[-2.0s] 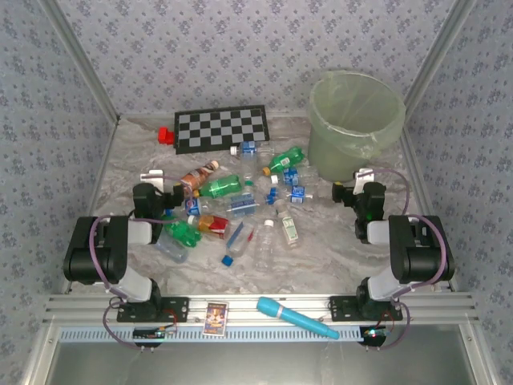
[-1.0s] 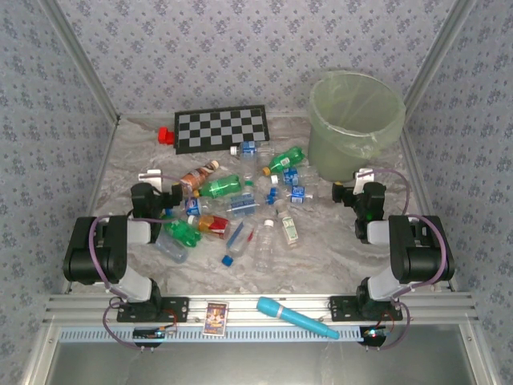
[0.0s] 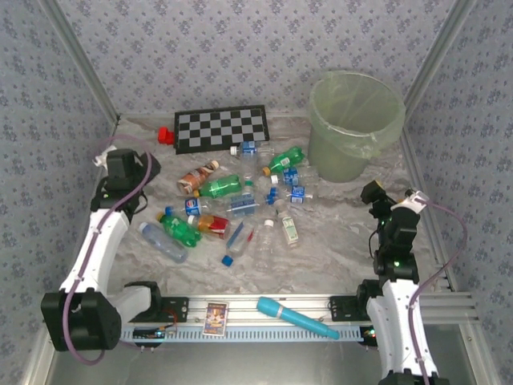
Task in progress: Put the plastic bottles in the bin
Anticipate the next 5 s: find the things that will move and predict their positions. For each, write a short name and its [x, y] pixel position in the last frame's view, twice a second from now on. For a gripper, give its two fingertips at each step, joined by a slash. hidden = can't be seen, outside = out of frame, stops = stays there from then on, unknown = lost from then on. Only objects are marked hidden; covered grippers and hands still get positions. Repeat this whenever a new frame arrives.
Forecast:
clear bottle with white label: [288, 225] [288, 225] [288, 225] [288, 225] hidden [292, 204] [320, 149] [360, 96] [354, 101] hidden hidden
robot's left gripper: [123, 182]/[146, 161] [177, 202]/[206, 193] [173, 211]/[203, 204] [170, 210]/[201, 205] [170, 208]/[200, 203] [166, 207]/[197, 202] [168, 208]/[198, 203] [172, 208]/[201, 206] [169, 209]/[198, 208] stops
robot's right gripper: [376, 183]/[398, 200] [320, 192]/[347, 196] [288, 220]/[313, 213] [282, 229]/[304, 224] [281, 231]/[298, 226] [283, 216]/[298, 213] [311, 161]/[328, 160] [350, 104]/[367, 110] [347, 104]/[362, 110] [337, 103]/[367, 112] [329, 104]/[361, 111]

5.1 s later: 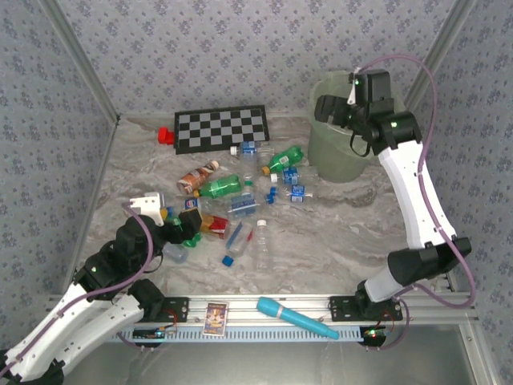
clear unlabelled bottle with white cap: [262, 245] [262, 245] [262, 245] [262, 245] [259, 244] [260, 241] [273, 224] [313, 181] [351, 128] [364, 103] hidden
robot's left gripper: [167, 211]/[196, 209] [180, 215]/[208, 215] [190, 218]/[217, 220] [191, 216]/[218, 218] [191, 217]/[218, 219] [191, 217]/[218, 219] [193, 217]/[220, 219] [198, 211]/[225, 213] [193, 208]/[219, 211] [186, 213]/[210, 216] [182, 217]/[207, 220]
robot's right gripper: [324, 107]/[356, 113] [281, 157]/[313, 152] [259, 217]/[287, 208] [253, 240]/[276, 235] [250, 247]/[272, 243] [253, 248]/[271, 245] [264, 229]/[281, 227] [303, 185]/[321, 186] [342, 125]/[361, 131] [361, 92]/[378, 101] [353, 95]/[380, 108]

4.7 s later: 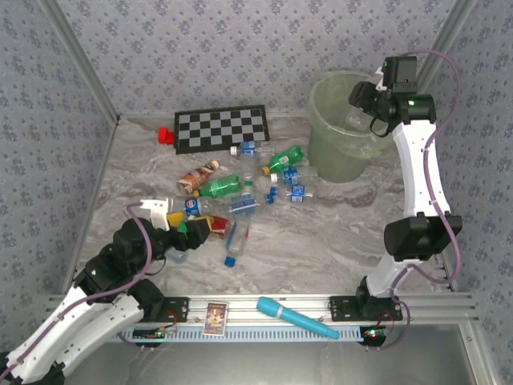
clear bottle with blue cap: [236, 241] [236, 241] [236, 241] [236, 241] [237, 241] [240, 241] [242, 241] [252, 240] [259, 243] [275, 219] [313, 172]
robot's left gripper: [183, 215]/[208, 218] [182, 217]/[207, 220] [187, 216]/[212, 218] [190, 217]/[217, 217] [184, 216]/[211, 215] [180, 219]/[207, 218] [180, 219]/[207, 218] [183, 220]/[211, 219] [185, 220]/[212, 220] [198, 214]/[220, 218] [199, 209]/[219, 215]
robot's right gripper: [358, 96]/[375, 105] [351, 93]/[380, 107] [311, 120]/[342, 125] [268, 171]/[299, 166] [240, 215]/[268, 207] [231, 231]/[255, 225] [238, 233]/[261, 228] [246, 236]/[271, 231] [249, 235]/[266, 232] [263, 213]/[279, 211] [308, 157]/[324, 158]

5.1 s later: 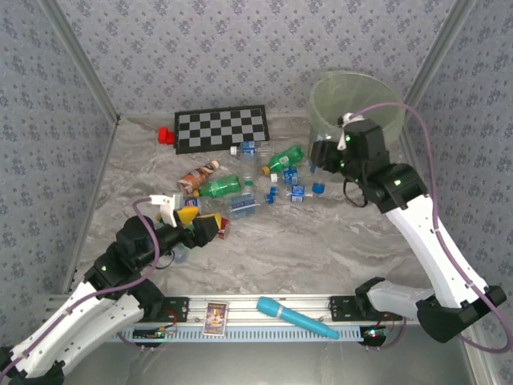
clear bottle with blue cap: [322, 162] [364, 111] [381, 99] hidden hidden hidden hidden hidden hidden hidden hidden
pale blue bottle: [164, 242] [164, 242] [164, 242] [164, 242] [164, 242] [164, 242] [163, 242] [162, 242] [161, 239] [172, 216] [201, 195]
robot's left gripper: [198, 209]/[219, 215] [192, 211]/[211, 218] [189, 215]/[209, 222] [188, 217]/[208, 223] [188, 217]/[209, 221] [176, 230]/[201, 224] [161, 245]/[178, 233] [162, 259]/[176, 246] [165, 254]/[175, 244] [163, 234]/[175, 226] [198, 216]/[210, 216]
robot's right gripper: [318, 148]/[335, 150] [360, 99]/[378, 105] [382, 82]/[398, 90] [373, 79]/[403, 95] [325, 105]/[358, 113] [284, 152]/[315, 148] [264, 177]/[293, 168] [266, 178]/[295, 169] [265, 179]/[294, 170] [263, 179]/[292, 170] [258, 179]/[281, 171]

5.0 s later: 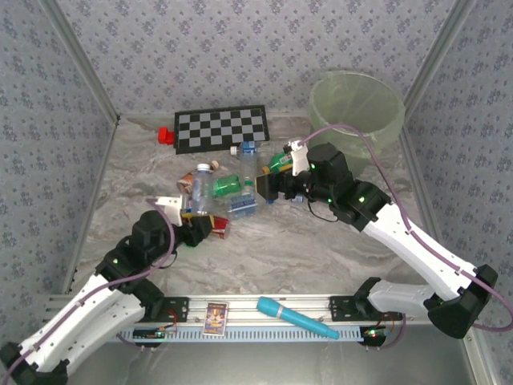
pale blue bottle: [201, 195] [235, 198] [242, 197] [257, 189] [273, 180] [304, 154] [340, 121] [365, 106] [369, 114] hidden hidden
robot's left gripper: [199, 216]/[211, 216] [227, 218]/[237, 224] [232, 218]/[242, 224] [233, 218]/[243, 224] [227, 214]/[249, 227] [220, 211]/[242, 224] [213, 216]/[235, 228] [204, 218]/[225, 229] [204, 219]/[226, 230] [198, 218]/[222, 226] [178, 226]/[206, 222]
robot's right gripper: [258, 179]/[281, 171] [245, 182]/[259, 179] [243, 173]/[256, 172] [243, 172]/[252, 172] [257, 164]/[262, 164] [333, 117]/[339, 120] [391, 86]/[398, 92] [387, 81]/[395, 85] [361, 83]/[392, 96] [336, 92]/[369, 101] [279, 151]/[309, 147]

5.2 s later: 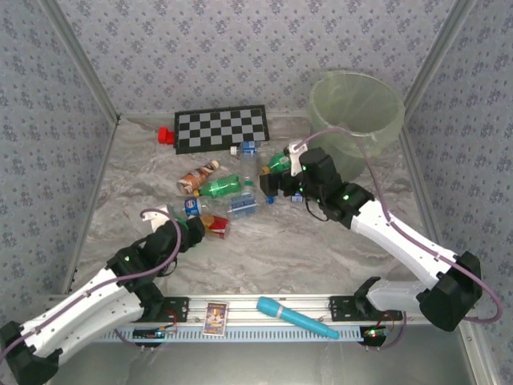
green bottle with yellow cap: [180, 229] [181, 230] [182, 230] hidden hidden [195, 203] [205, 208] [213, 210] [256, 186] [313, 146] [355, 109]
robot's left gripper: [168, 232]/[195, 221] [166, 239]/[187, 224] [177, 242]/[194, 230] [175, 237]/[189, 227] [180, 224]/[194, 219] [201, 220]/[212, 221] [208, 225]/[219, 228] [210, 226]/[225, 231] [204, 220]/[226, 224] [204, 220]/[226, 224] [201, 218]/[222, 224]
robot's right gripper: [264, 176]/[292, 167] [255, 208]/[278, 193] [260, 211]/[282, 196] [260, 210]/[282, 195] [257, 194]/[279, 185] [226, 177]/[237, 173] [199, 189]/[209, 186] [205, 189]/[211, 187] [246, 168]/[252, 166] [332, 120]/[340, 121] [376, 79]/[384, 83]

